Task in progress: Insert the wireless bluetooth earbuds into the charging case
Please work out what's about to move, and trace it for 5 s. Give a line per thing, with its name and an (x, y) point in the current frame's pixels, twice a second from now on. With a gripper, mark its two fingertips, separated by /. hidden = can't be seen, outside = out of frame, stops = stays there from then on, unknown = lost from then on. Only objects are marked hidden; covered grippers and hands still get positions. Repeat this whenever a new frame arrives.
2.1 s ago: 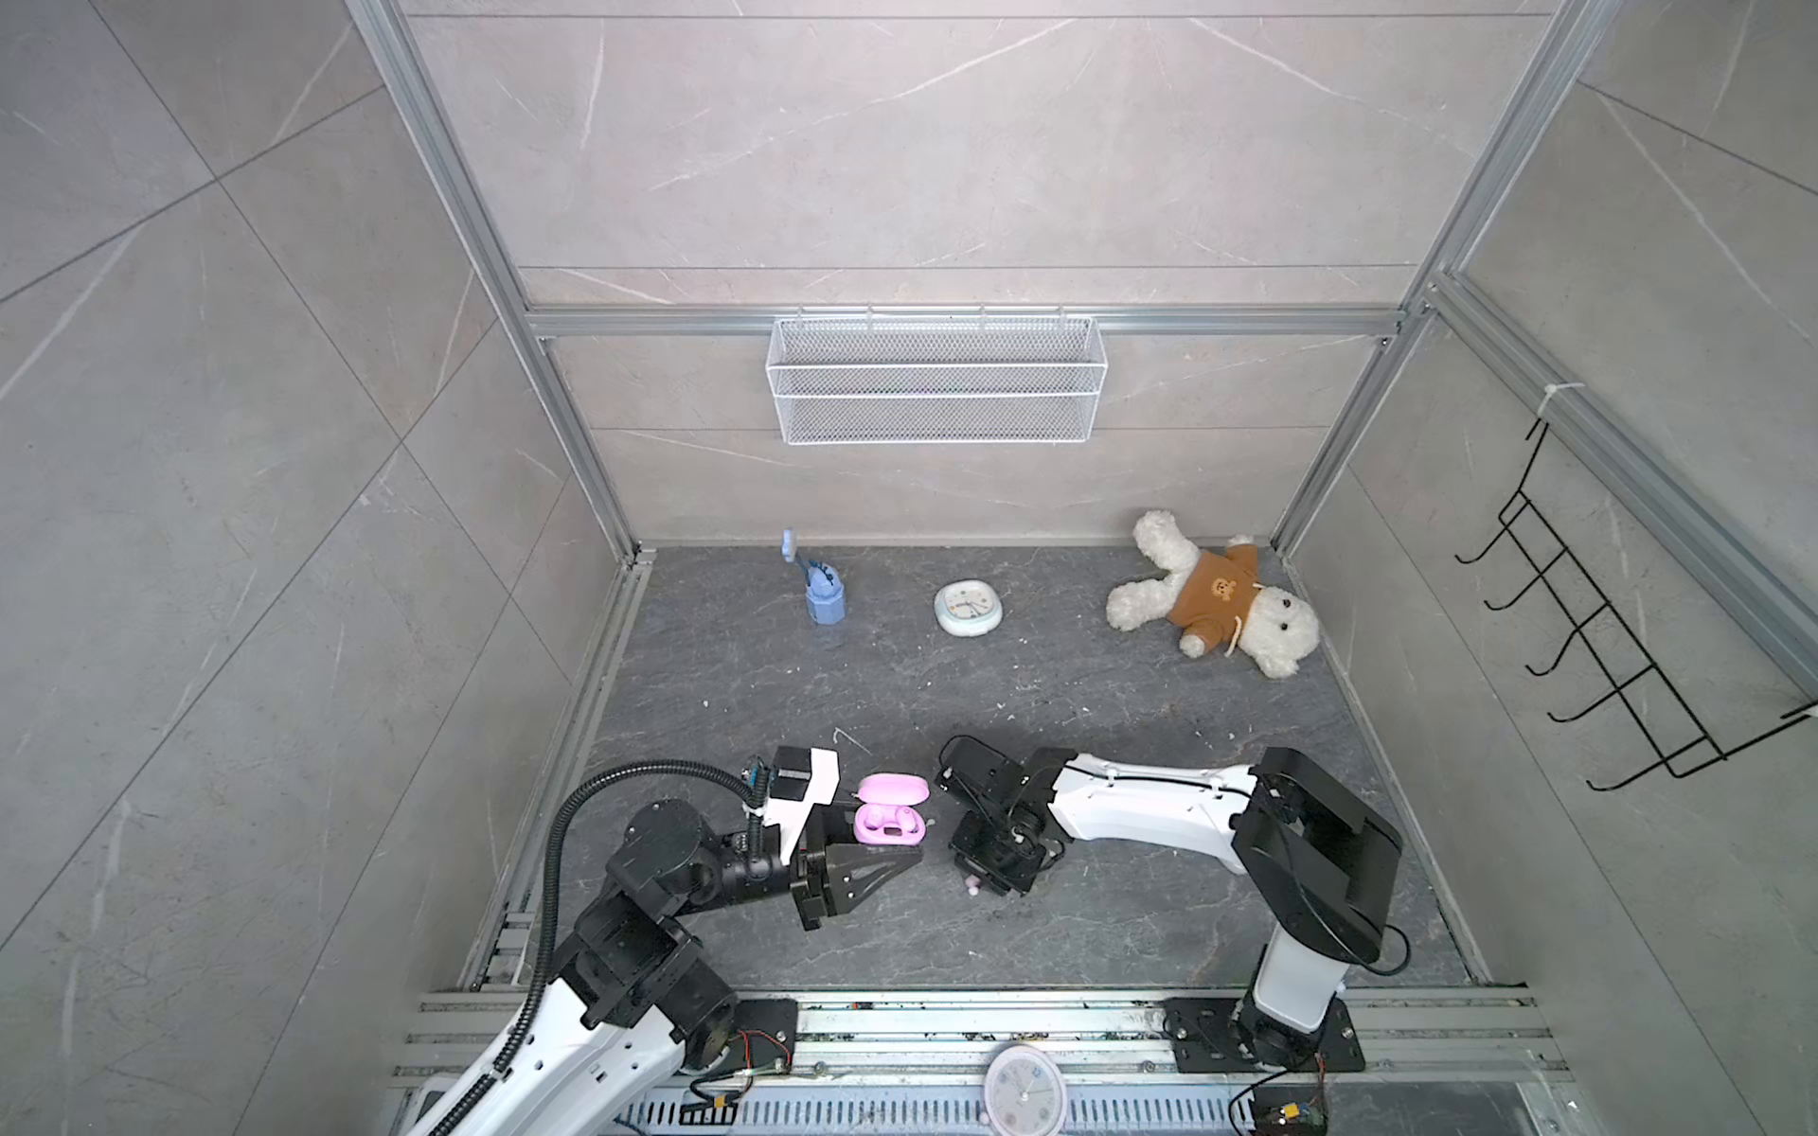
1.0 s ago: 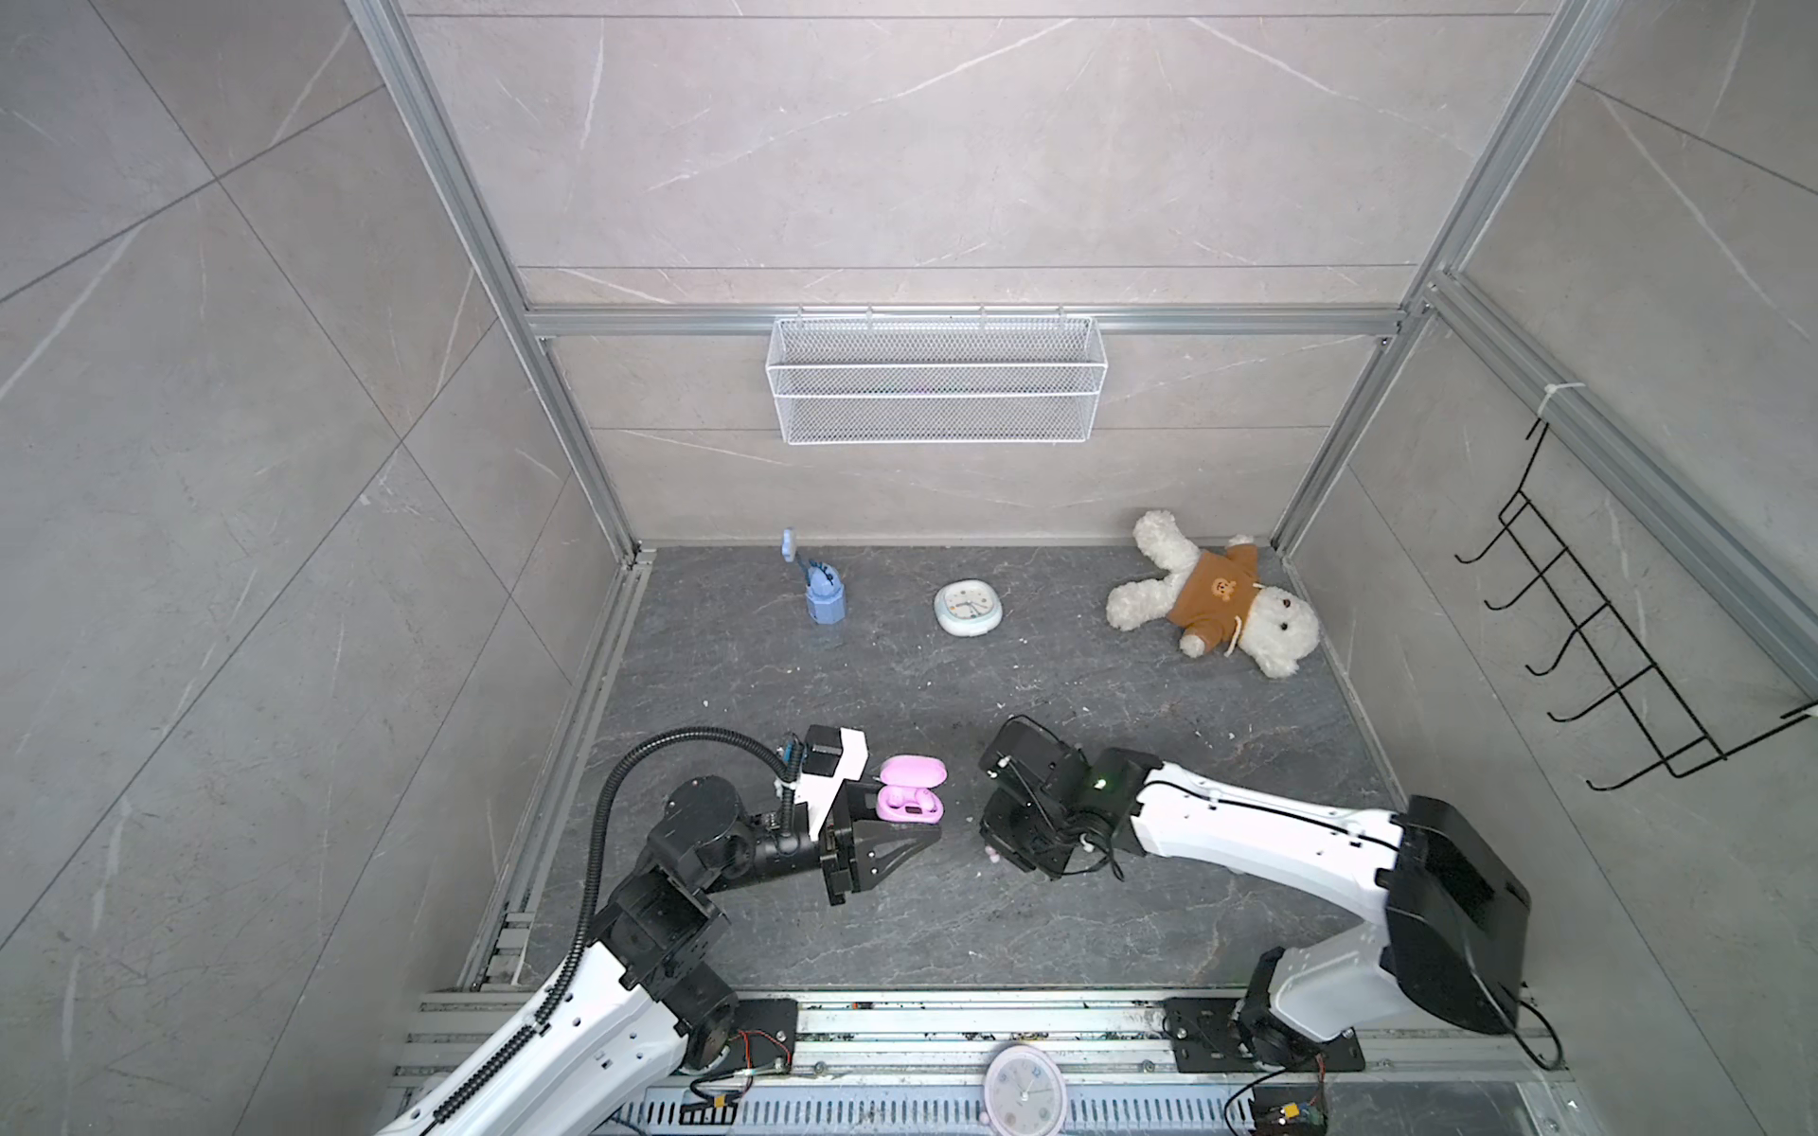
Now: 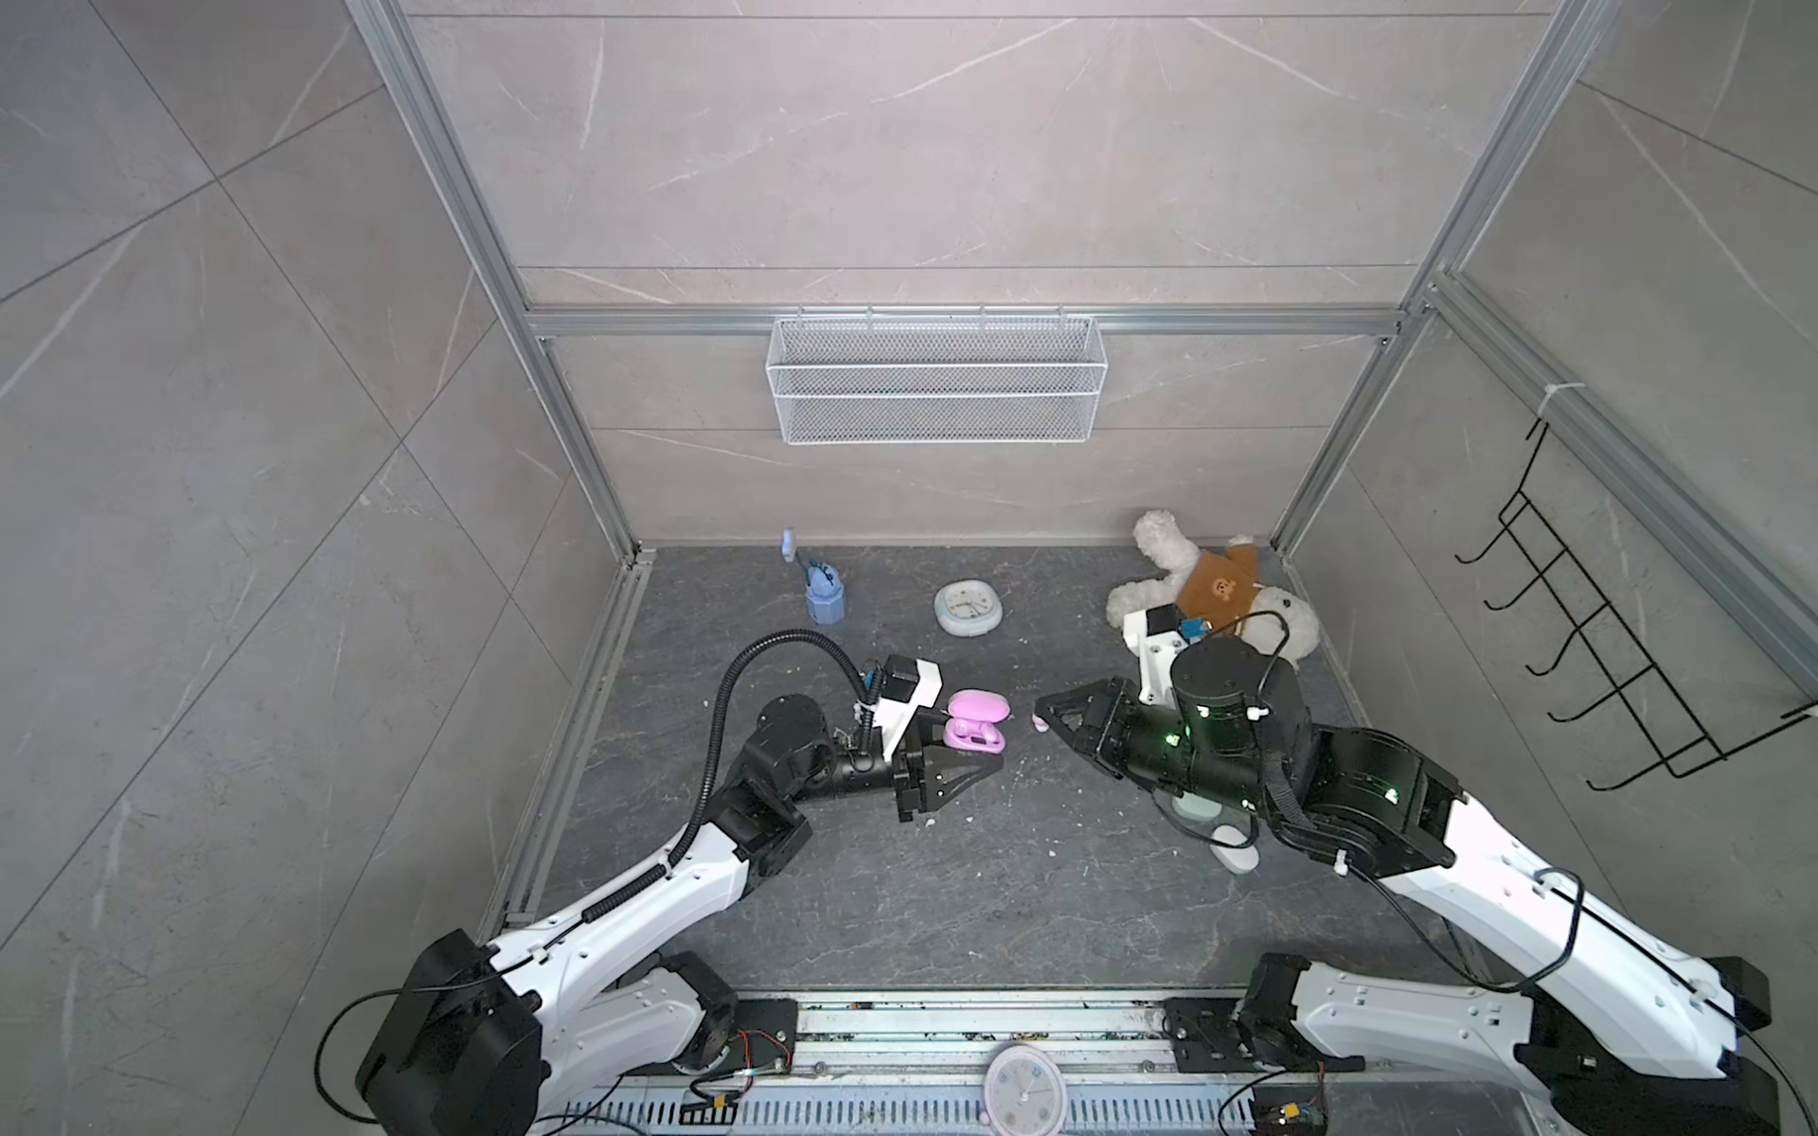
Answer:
pink charging case: (974, 721) (980, 716) (980, 716) (980, 716) (977, 719) (977, 720) (977, 721) (976, 731) (972, 744) (969, 757) (971, 774)
pink earbud: (1040, 724) (986, 719) hidden hidden hidden hidden (966, 730) hidden hidden hidden hidden
left gripper: (1003, 761)/(991, 730) (1011, 755)/(997, 724) (1011, 755)/(997, 724) (1011, 756)/(997, 725) (1011, 758)/(997, 727) (1009, 760)/(996, 728) (1006, 761)/(995, 729) (1006, 764)/(993, 731) (1000, 775)/(986, 739) (994, 789)/(981, 752) (994, 803)/(983, 763)
right gripper: (1034, 707)/(1040, 719) (983, 701)/(988, 713) (962, 705)/(968, 716) (957, 707)/(963, 719) (959, 705)/(965, 716) (973, 687)/(978, 697) (986, 669)/(992, 678) (980, 686)/(986, 696) (977, 710)/(982, 721) (976, 724)/(991, 743) (959, 746)/(997, 781)

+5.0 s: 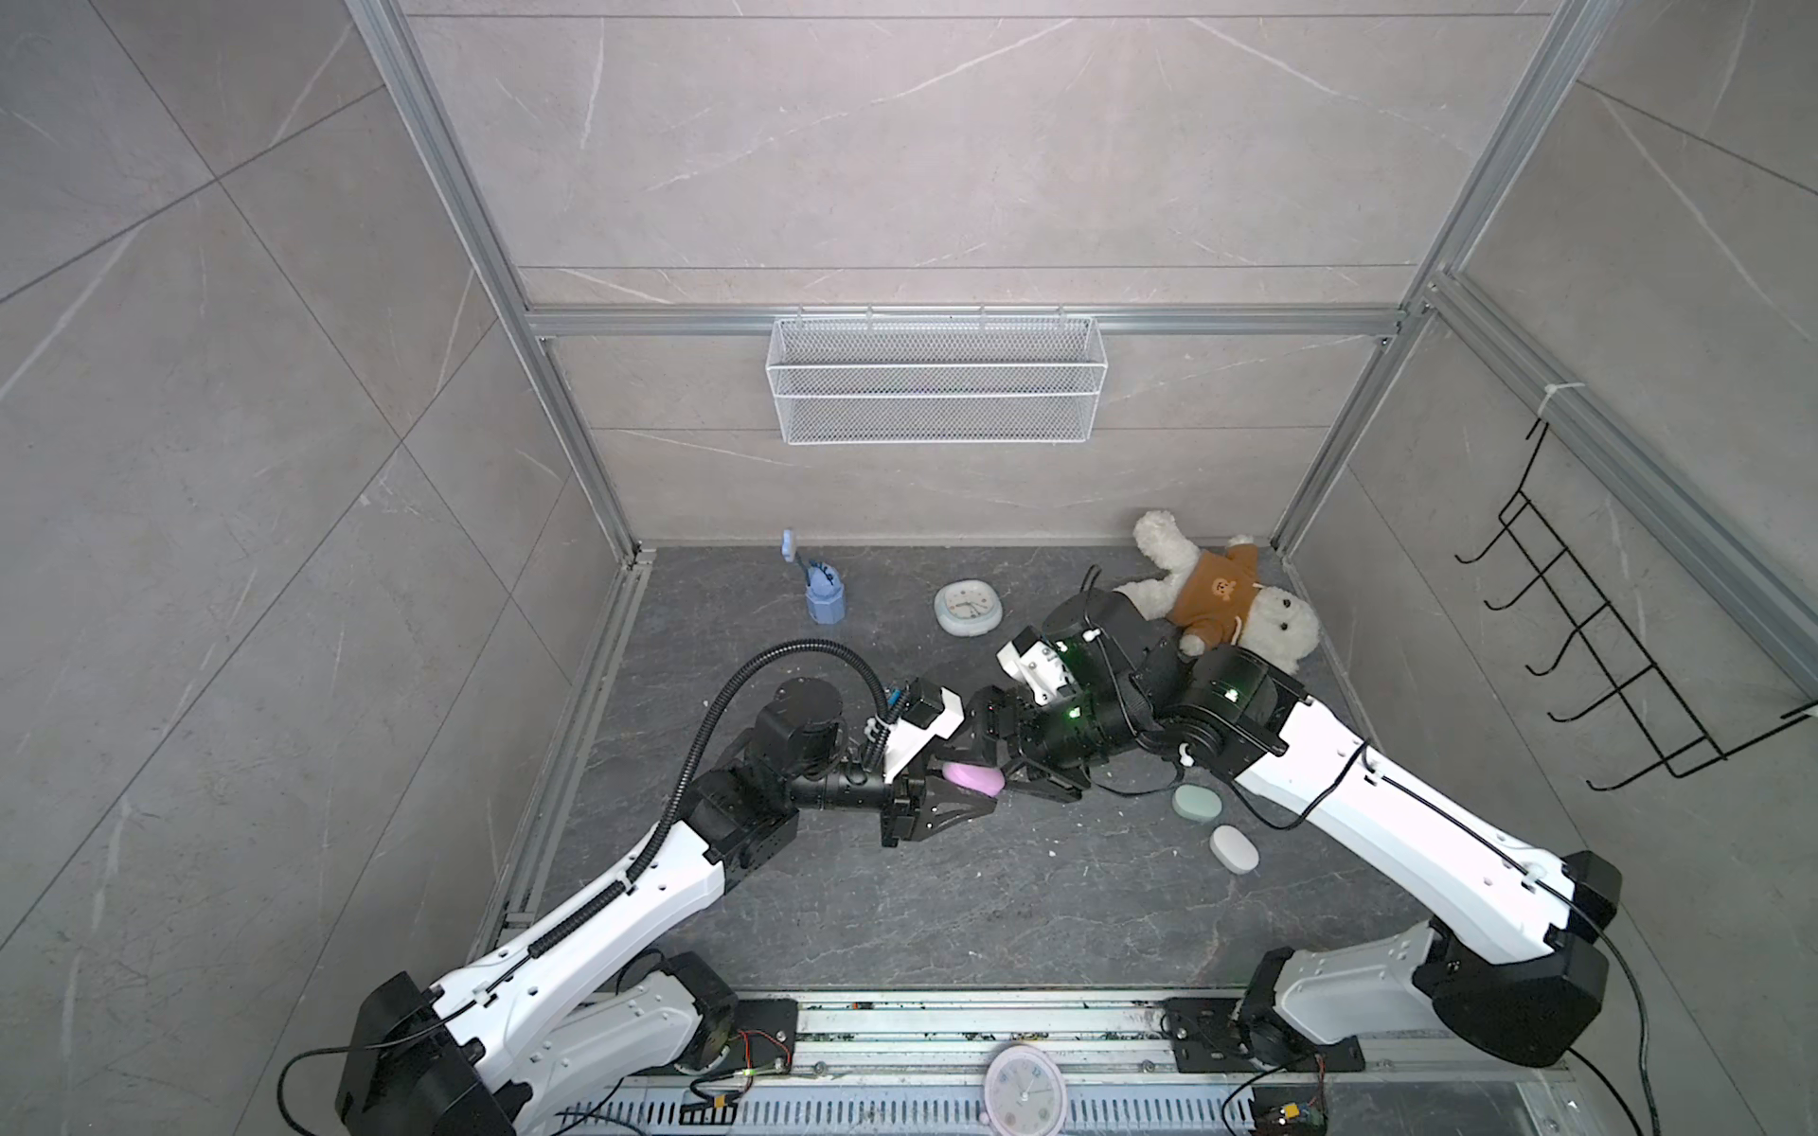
pink charging case: (972, 775) (972, 778) (1000, 774) (1103, 792) (1168, 849) hidden (1170, 863) stops
left gripper: (994, 804)/(983, 764) (994, 804)/(983, 764) (993, 809)/(974, 756) (989, 811)/(951, 743) (983, 800)/(936, 740) (978, 787)/(927, 733) (924, 748)/(874, 719) (842, 711)/(801, 710) (786, 706)/(755, 709) stops
right gripper: (957, 747)/(997, 784) (952, 753)/(994, 787) (977, 751)/(1023, 784) (1075, 778)/(1126, 807) (1138, 846)/(1192, 871) (1130, 855)/(1200, 886) (1123, 811)/(1198, 843) (1134, 747)/(1195, 763) (1154, 717)/(1205, 720) stops

